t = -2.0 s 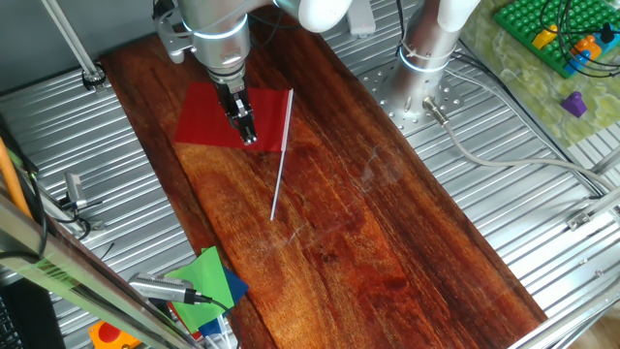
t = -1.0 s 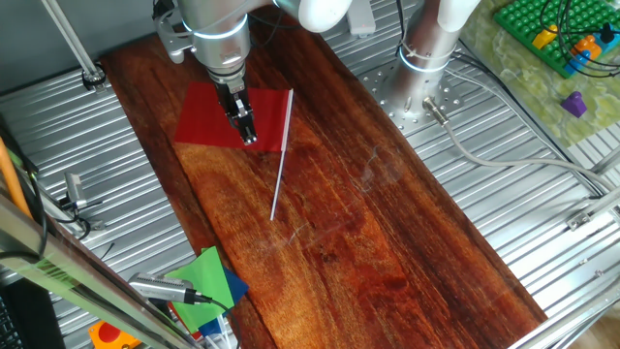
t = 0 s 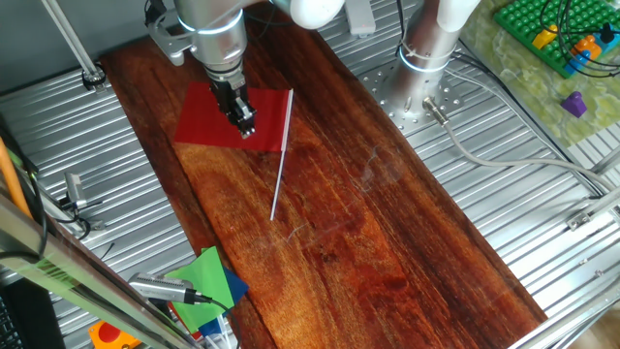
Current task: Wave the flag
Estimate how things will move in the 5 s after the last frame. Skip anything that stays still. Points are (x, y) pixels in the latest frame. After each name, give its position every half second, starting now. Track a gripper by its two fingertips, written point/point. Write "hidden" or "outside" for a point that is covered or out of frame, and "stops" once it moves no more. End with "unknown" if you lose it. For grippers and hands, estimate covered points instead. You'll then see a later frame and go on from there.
gripper: (247, 137)/(232, 119) (240, 130)/(239, 128) (239, 129)/(239, 129) (237, 130)/(237, 130) (238, 129)/(238, 129) (237, 130)/(237, 130) (237, 129)/(237, 129) (237, 129)/(237, 129) (223, 137)/(223, 137) (222, 146)/(222, 146) (225, 155)/(225, 155)

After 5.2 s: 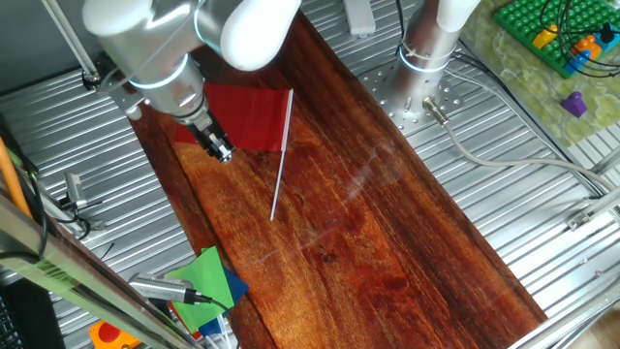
gripper: (227, 159)/(227, 159) (229, 166)/(229, 166) (234, 171)/(234, 171) (246, 173)/(246, 173) (254, 172)/(254, 172) (259, 174)/(259, 174) stops

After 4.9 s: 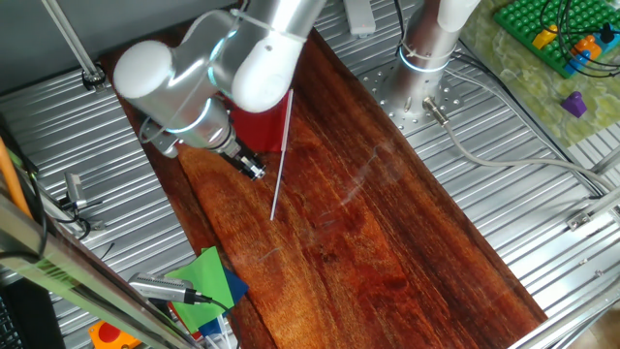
gripper: (262, 174)/(262, 174) (261, 174)/(261, 174) (262, 179)/(262, 179) (265, 194)/(265, 194) (274, 194)/(274, 194) (280, 191)/(280, 191) (280, 191)/(280, 191) (279, 192)/(278, 192) (275, 198)/(269, 195) stops

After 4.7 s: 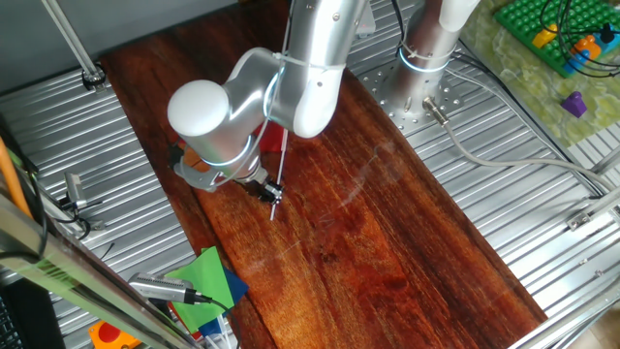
red flag on white stick: (240, 123) (240, 123) (240, 123) (240, 123) (242, 123) (289, 118) (294, 117) (301, 117) (312, 126) (320, 133) (325, 135)
green baseplate with toy blocks: (566, 26) (572, 21) (577, 17) stops
gripper: (273, 201)/(267, 197) (275, 204)/(269, 201) (276, 207)/(270, 204) (279, 207)/(272, 204) (280, 210)/(273, 207) (276, 208)/(274, 207) (271, 204)/(271, 204) (260, 195)/(260, 195) (259, 201)/(258, 201) (259, 210)/(259, 210) (252, 193)/(252, 193)

